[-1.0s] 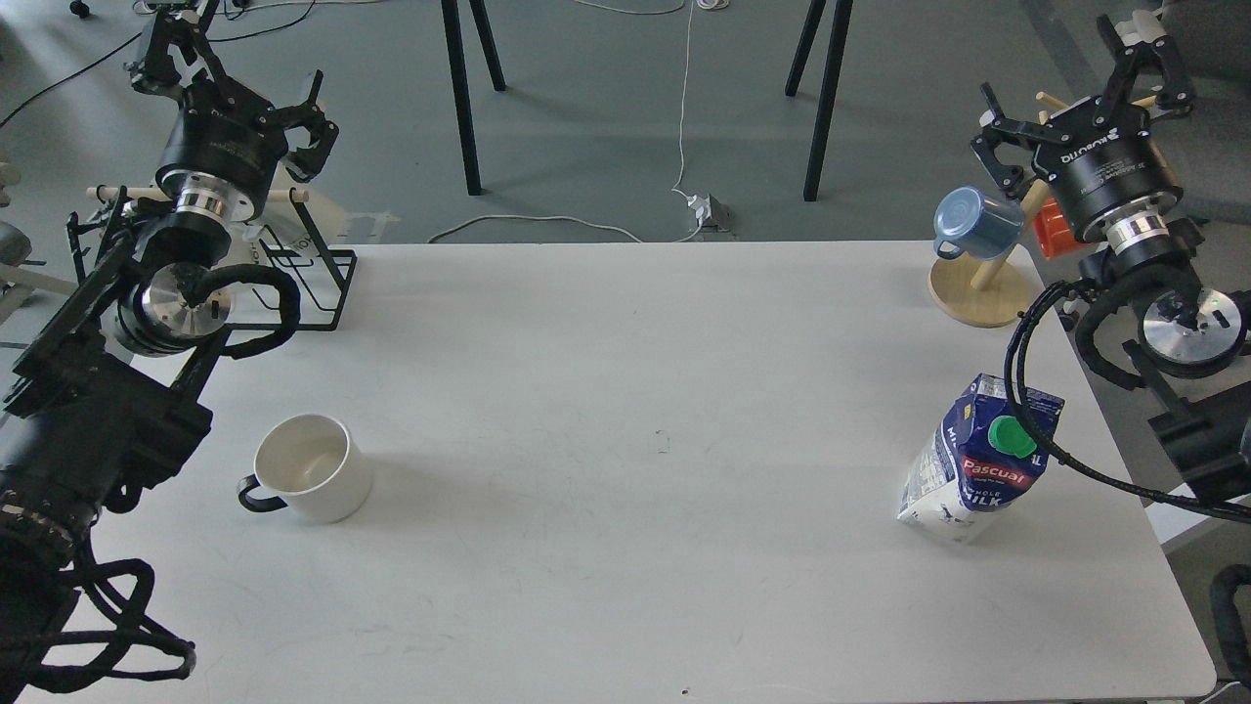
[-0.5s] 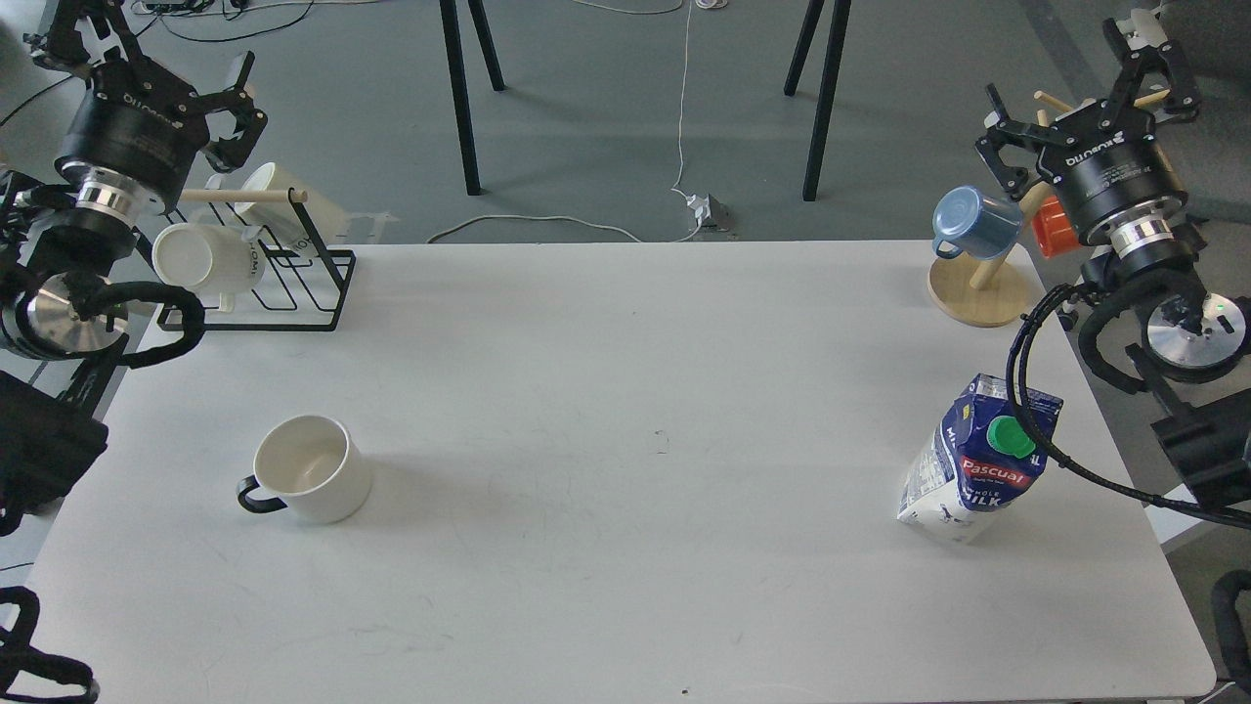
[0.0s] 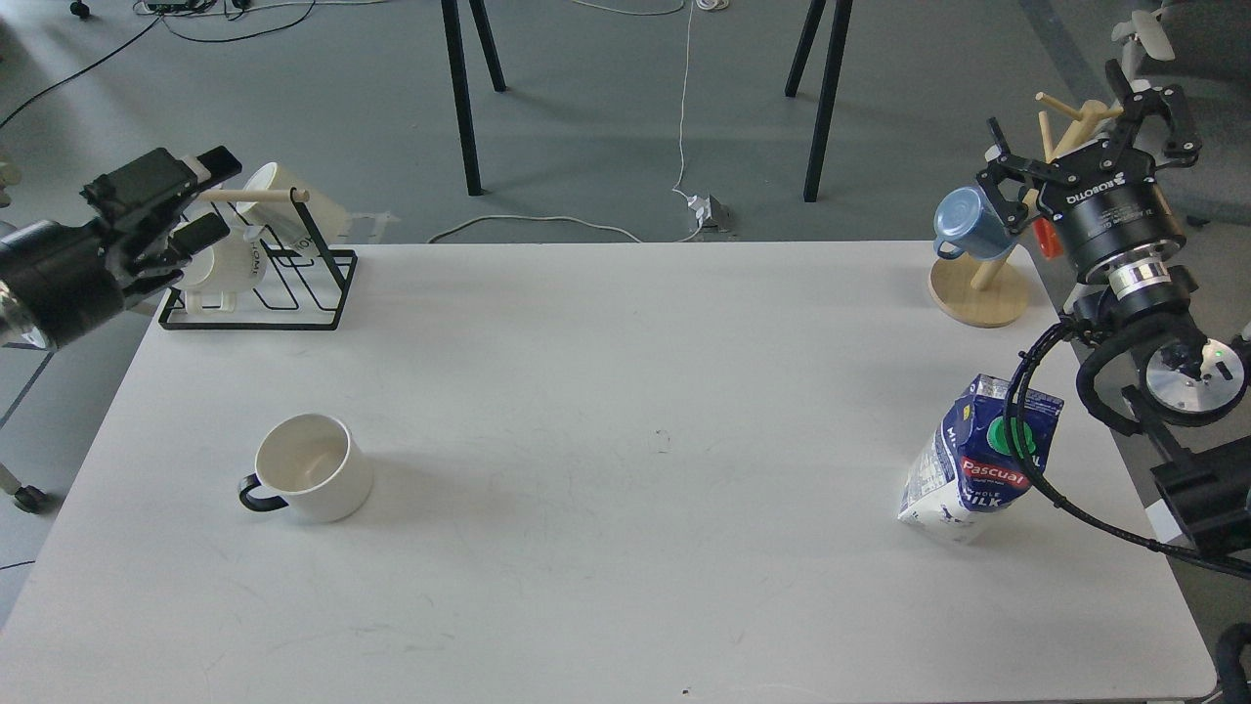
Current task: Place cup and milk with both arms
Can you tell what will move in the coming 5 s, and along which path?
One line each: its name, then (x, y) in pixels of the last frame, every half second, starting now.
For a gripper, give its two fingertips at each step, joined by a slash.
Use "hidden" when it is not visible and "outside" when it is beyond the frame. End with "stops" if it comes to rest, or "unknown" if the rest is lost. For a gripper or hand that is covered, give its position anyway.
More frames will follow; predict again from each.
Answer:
white cup with black handle: (311, 467) (311, 467) (311, 467) (327, 461) (435, 383) (605, 425) (641, 447) (661, 460) stops
robot's left gripper: (228, 179)/(211, 234) (256, 386)/(194, 366) (278, 439)/(239, 424) (285, 434)/(284, 434) (377, 347)/(375, 346) (649, 416)/(646, 412) (647, 435)/(603, 401) (619, 267)/(561, 256) outside/(272, 59) (61, 28)/(173, 90) (53, 56)/(162, 116)
robot's right gripper: (1098, 78)/(990, 129) (1132, 89)/(1019, 139) (1130, 83)/(1017, 135) (1134, 88)/(1022, 139) (1195, 69)/(1073, 123) (1228, 69)/(1101, 122) (1217, 73)/(1091, 126) outside/(1125, 158) outside/(1131, 370) (1116, 566)/(1013, 589) (1038, 516)/(940, 537)

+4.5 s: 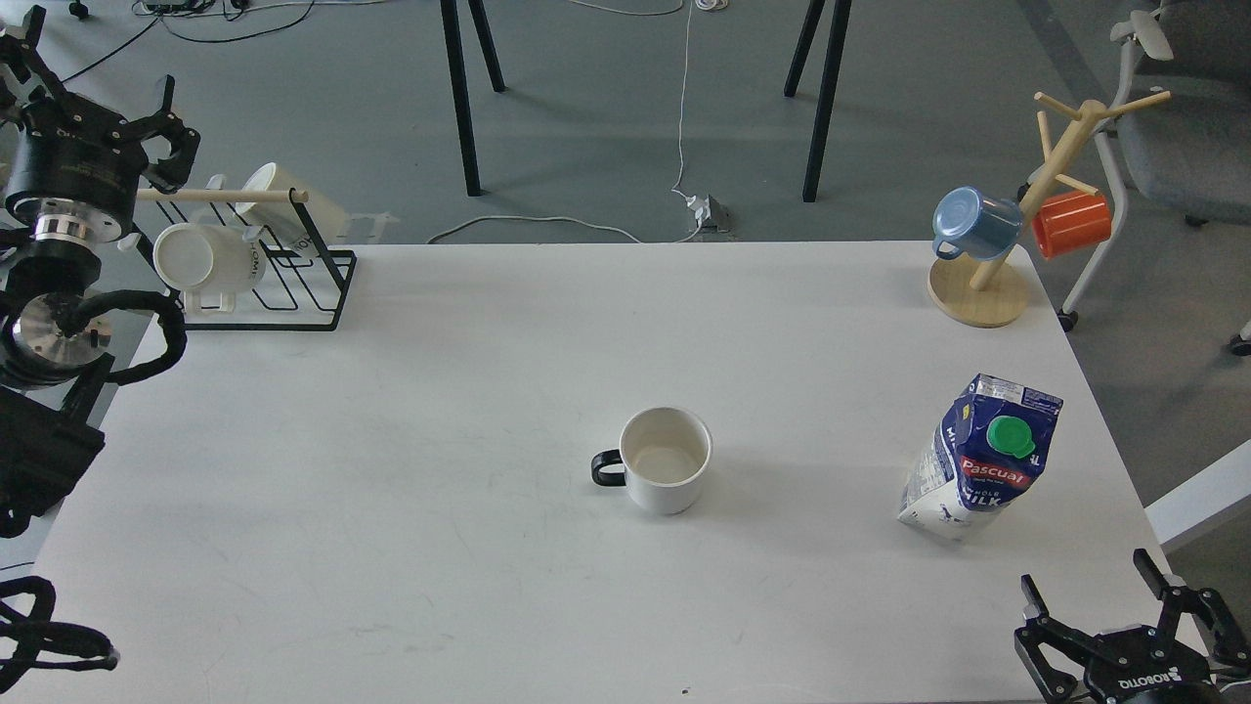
blue and white milk carton: (979, 458) (979, 458) (979, 458) (980, 456) (981, 454) (924, 433) (800, 392) (761, 414) (741, 435) stops
robot's left gripper: (61, 29)/(173, 90) (53, 56)/(161, 116) (48, 58)/(157, 118) (42, 55)/(152, 116) (43, 59)/(152, 119) (46, 69)/(154, 129) (27, 92)/(133, 151) (27, 92)/(132, 153) (33, 95)/(136, 156) (45, 101)/(146, 161) (54, 93)/(157, 154)
robot's right gripper: (1113, 567)/(1010, 590) (1037, 514)/(940, 535) (1051, 491)/(953, 509) (1032, 458)/(937, 474) (1020, 446)/(957, 455) (985, 444)/(943, 451) (836, 383)/(796, 400) (786, 404)/(747, 421) (800, 421)/(723, 457) (818, 473)/(741, 508) (1035, 382)/(941, 428)

